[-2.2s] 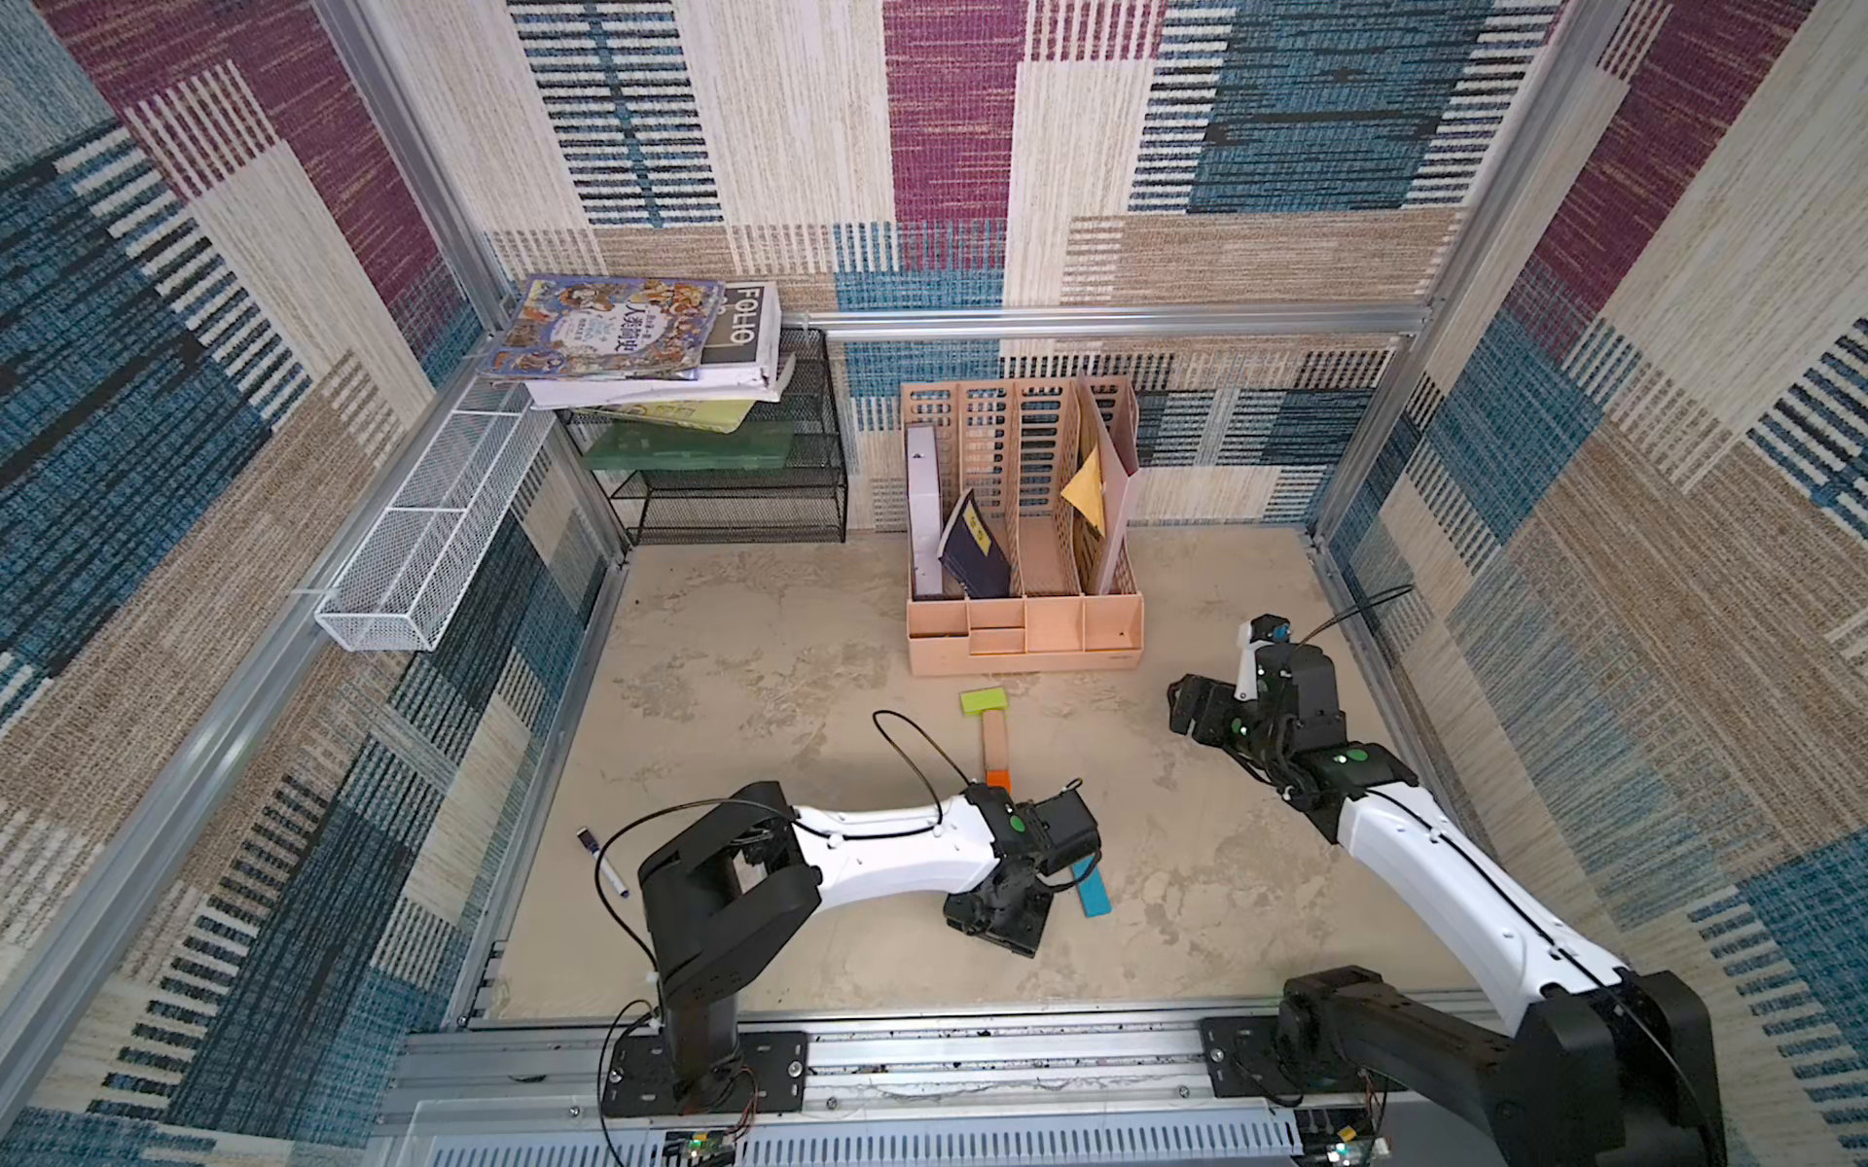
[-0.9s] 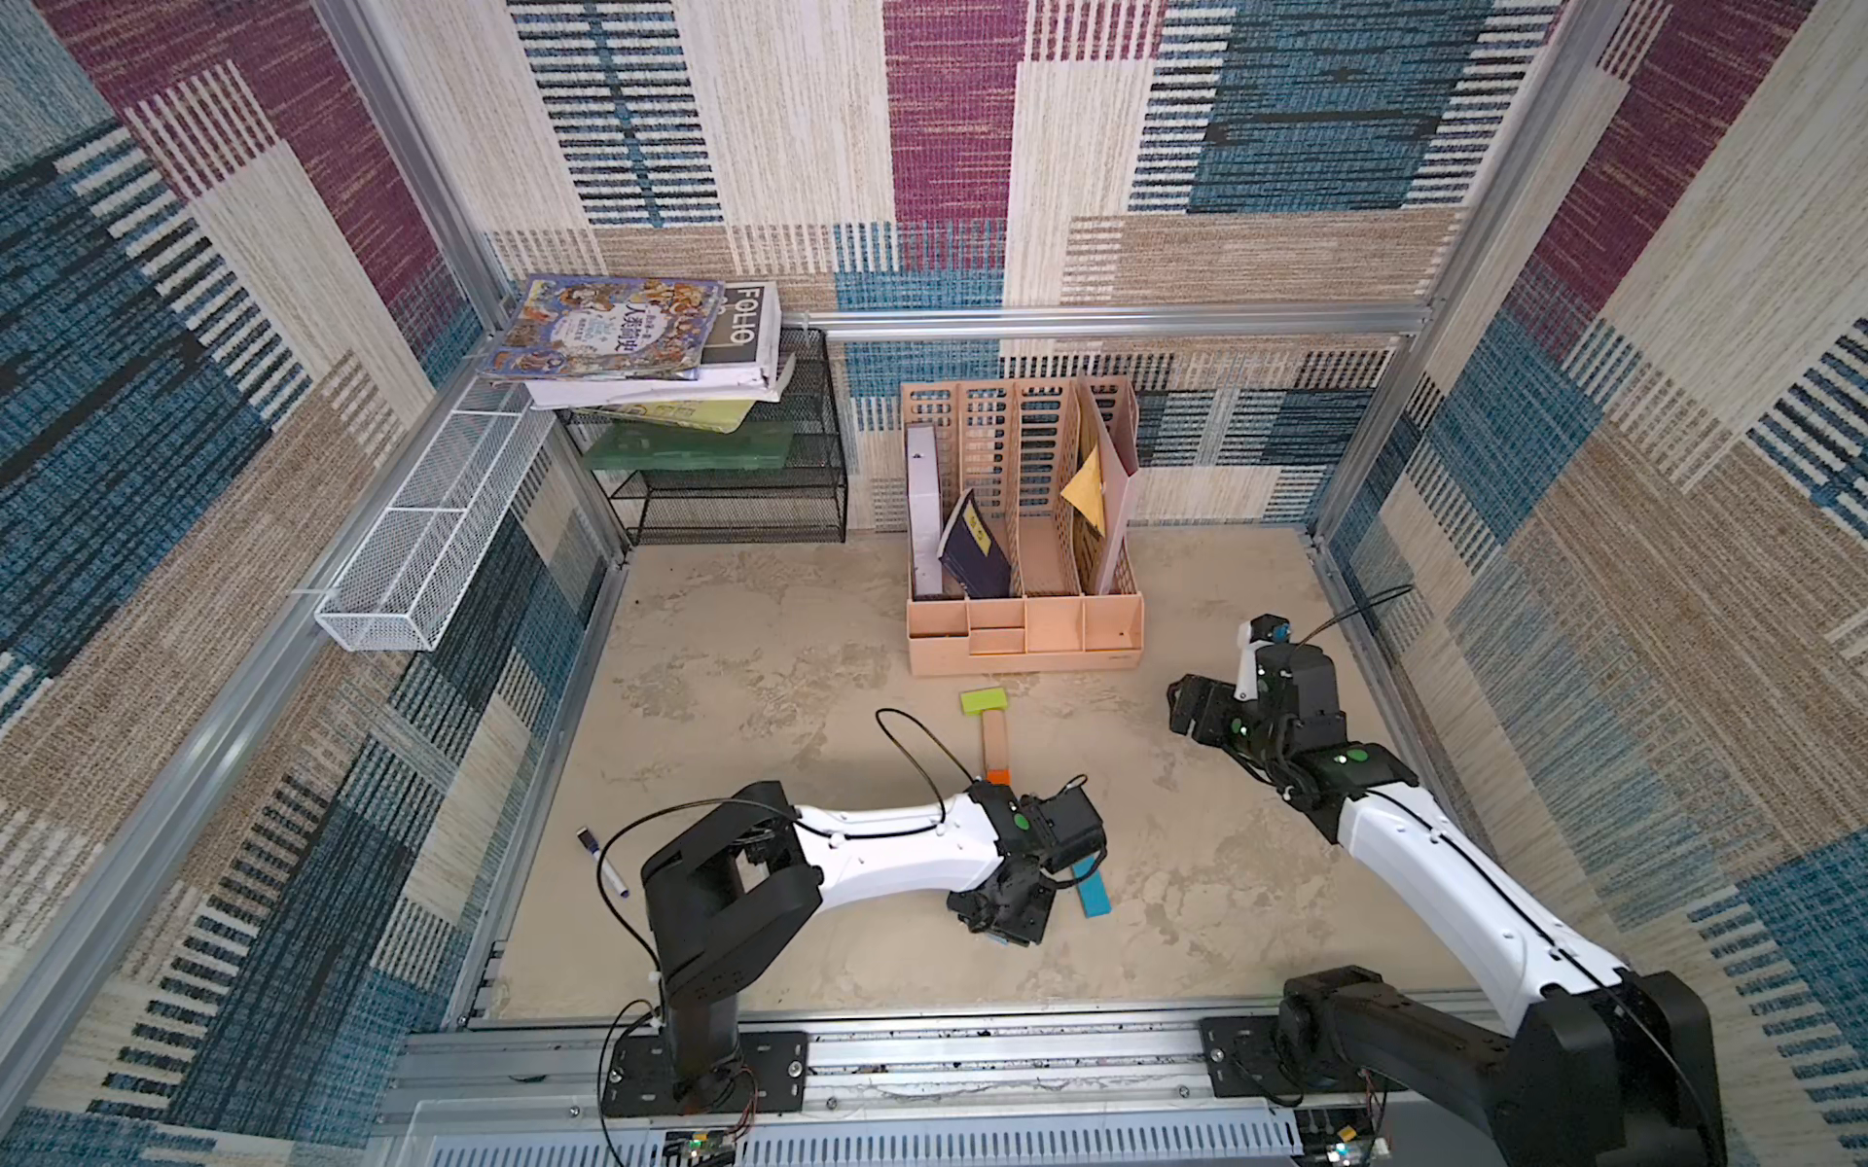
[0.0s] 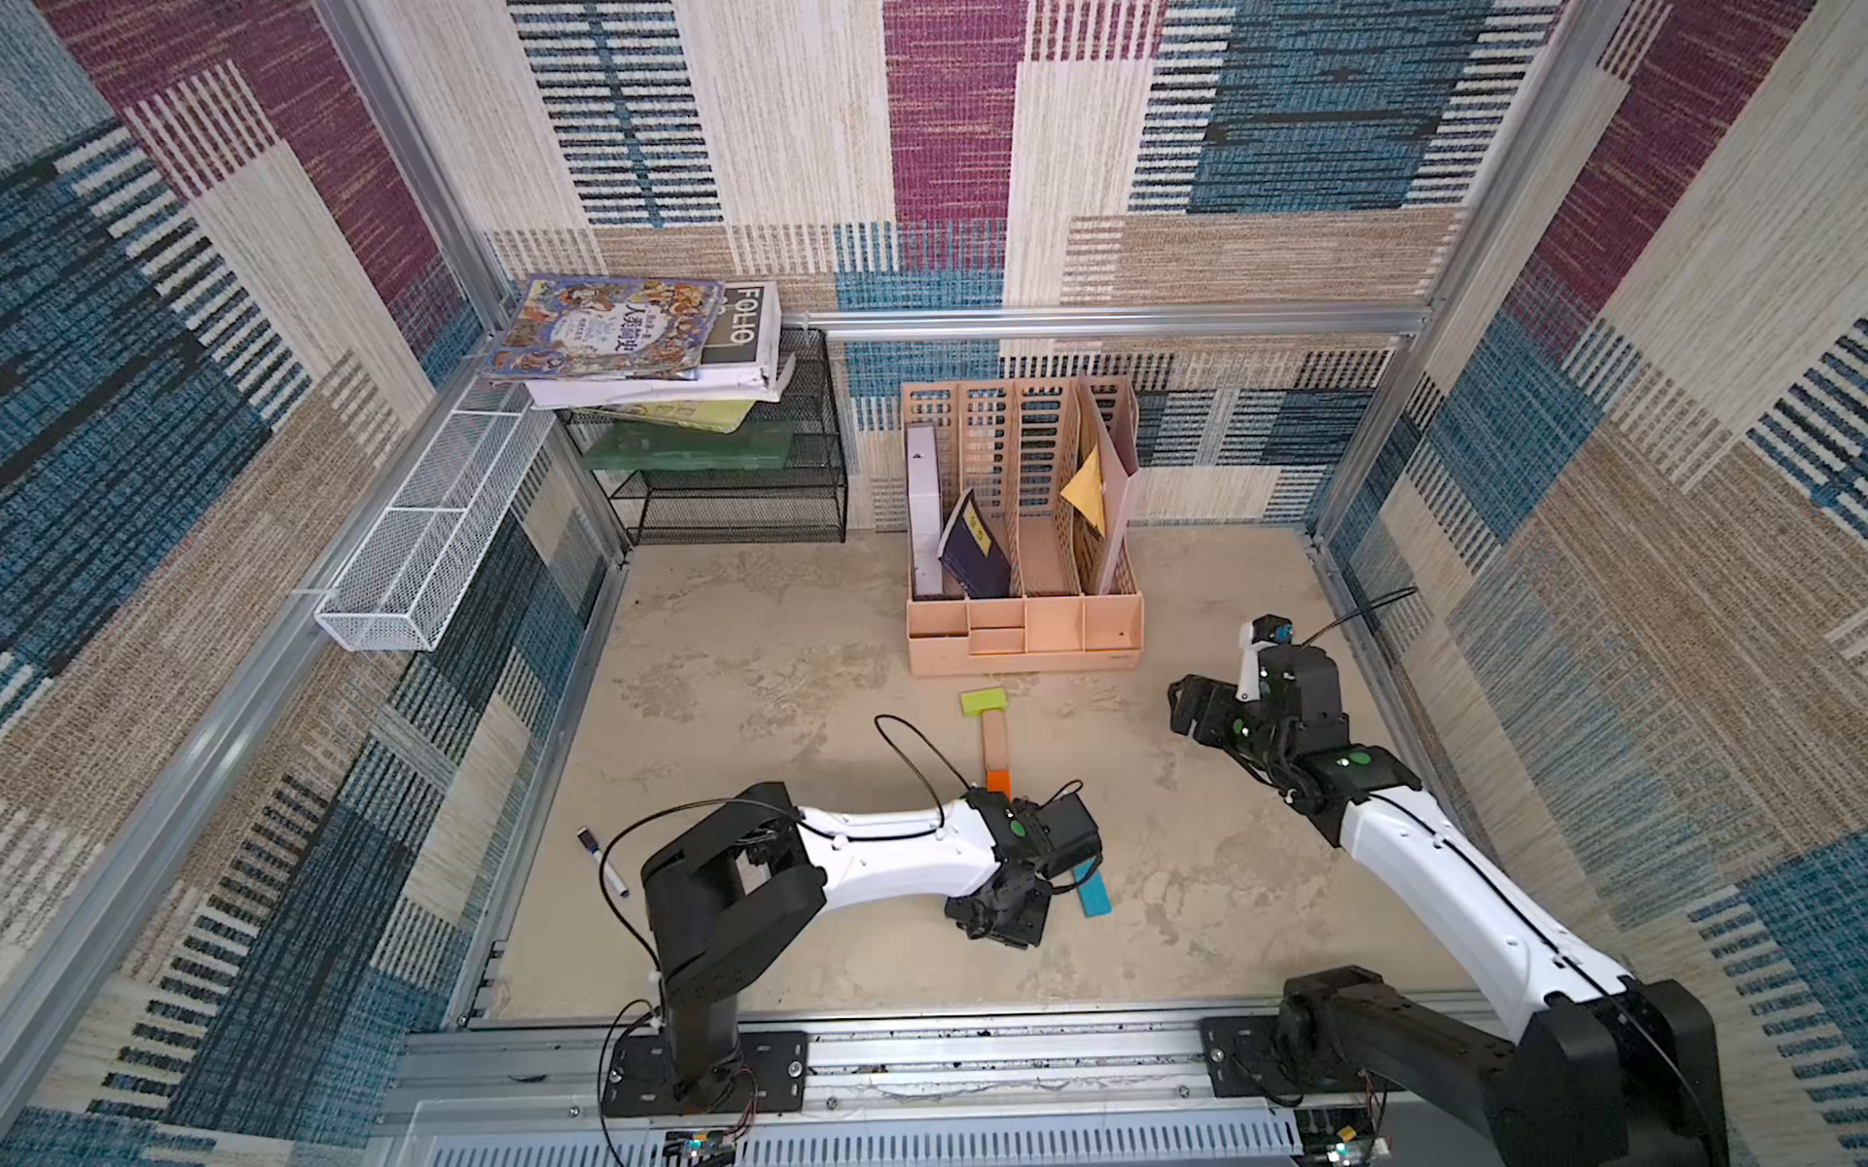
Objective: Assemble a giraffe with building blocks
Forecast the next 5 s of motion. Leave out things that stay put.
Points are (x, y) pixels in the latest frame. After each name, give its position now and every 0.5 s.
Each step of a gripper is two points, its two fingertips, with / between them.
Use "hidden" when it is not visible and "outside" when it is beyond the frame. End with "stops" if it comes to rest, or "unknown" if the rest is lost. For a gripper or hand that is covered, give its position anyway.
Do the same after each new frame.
robot's left gripper: (988, 923)/(1014, 931) (987, 904)/(1013, 911) (983, 900)/(1010, 907) (982, 898)/(1010, 905) (976, 896)/(1018, 906) (962, 790)/(1011, 801) (886, 687)/(922, 689) (906, 700)/(937, 698) (912, 716)/(934, 713) stops
robot's right gripper: (1171, 689)/(1236, 705) (1171, 690)/(1236, 706) (1169, 691)/(1233, 706) (1168, 691)/(1232, 707) (1167, 691)/(1231, 707) (1158, 700)/(1220, 714) (1088, 733)/(1153, 727) (1043, 711)/(1098, 705) (1021, 706)/(1070, 704) stops

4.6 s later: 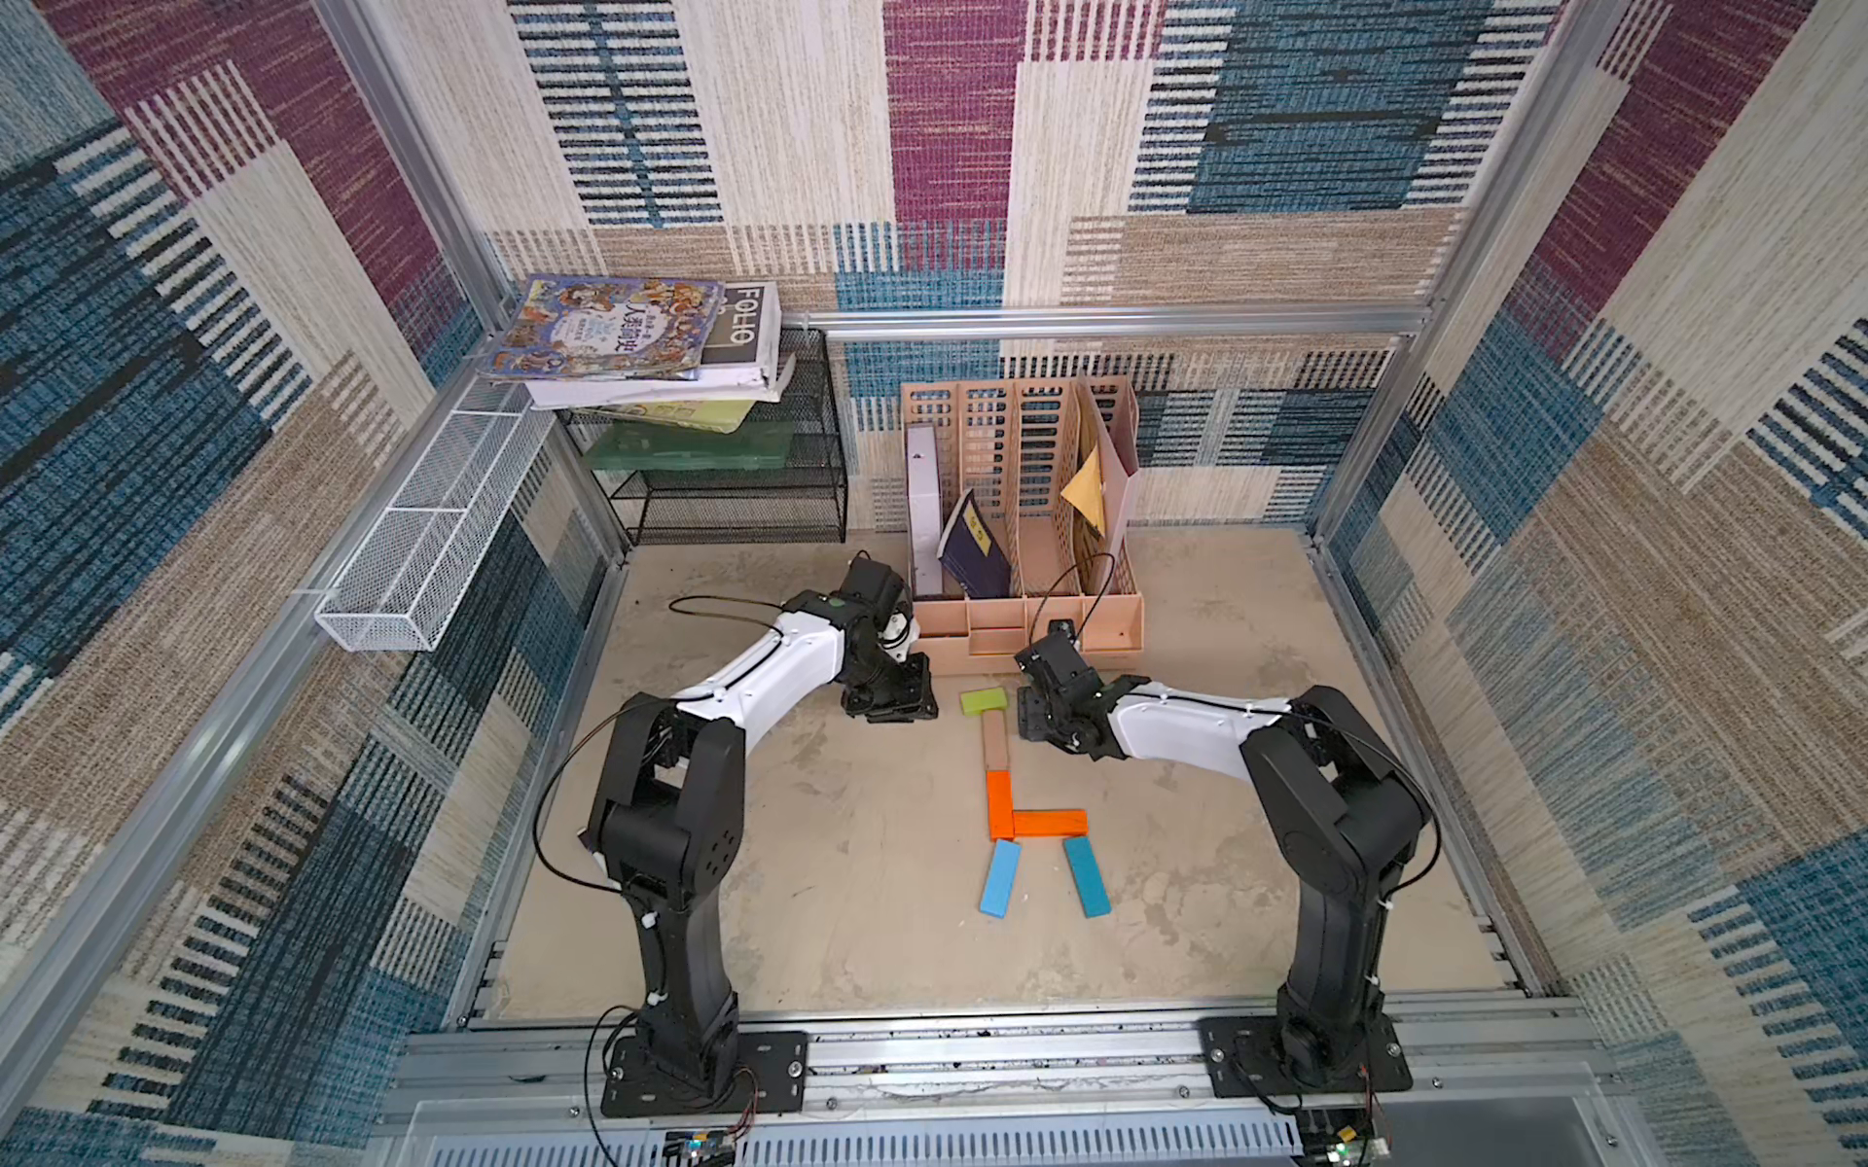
robot's right gripper: (1030, 708)/(1080, 706) (1017, 703)/(1065, 700) (1015, 694)/(1062, 692) (1006, 694)/(1053, 691) (1005, 696)/(1051, 693) (1005, 697)/(1051, 694) (1003, 699)/(1049, 696) (1042, 679)/(1093, 680) (1097, 741)/(1154, 741) (1081, 844)/(1137, 833) (1055, 822)/(1121, 811)

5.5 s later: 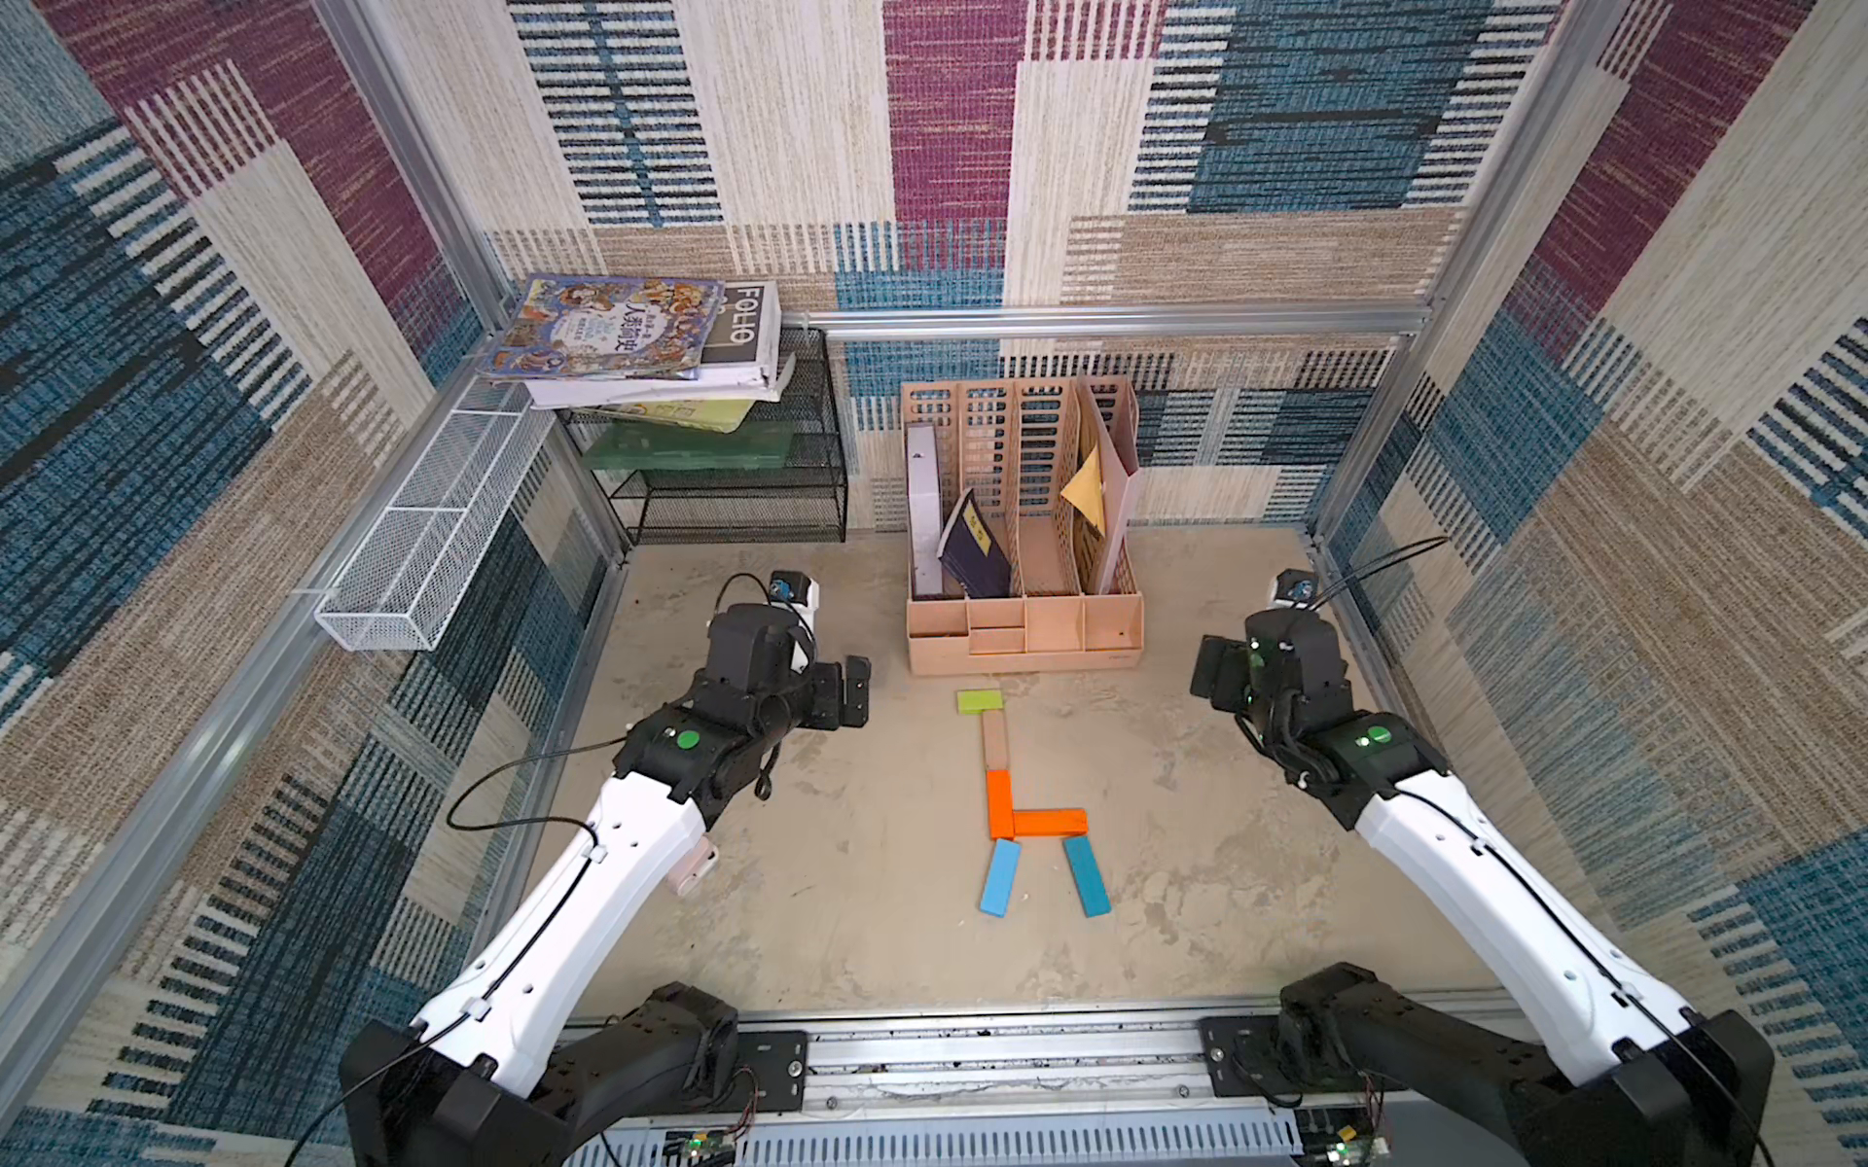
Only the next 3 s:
robot's left gripper: (786, 662)/(867, 669) (697, 716)/(775, 718) (698, 718)/(771, 714) (717, 709)/(786, 707) (728, 699)/(796, 702) stops
robot's right gripper: (1208, 647)/(1291, 661) (1212, 661)/(1291, 668) (1217, 702)/(1292, 712) (1219, 689)/(1295, 695) stops

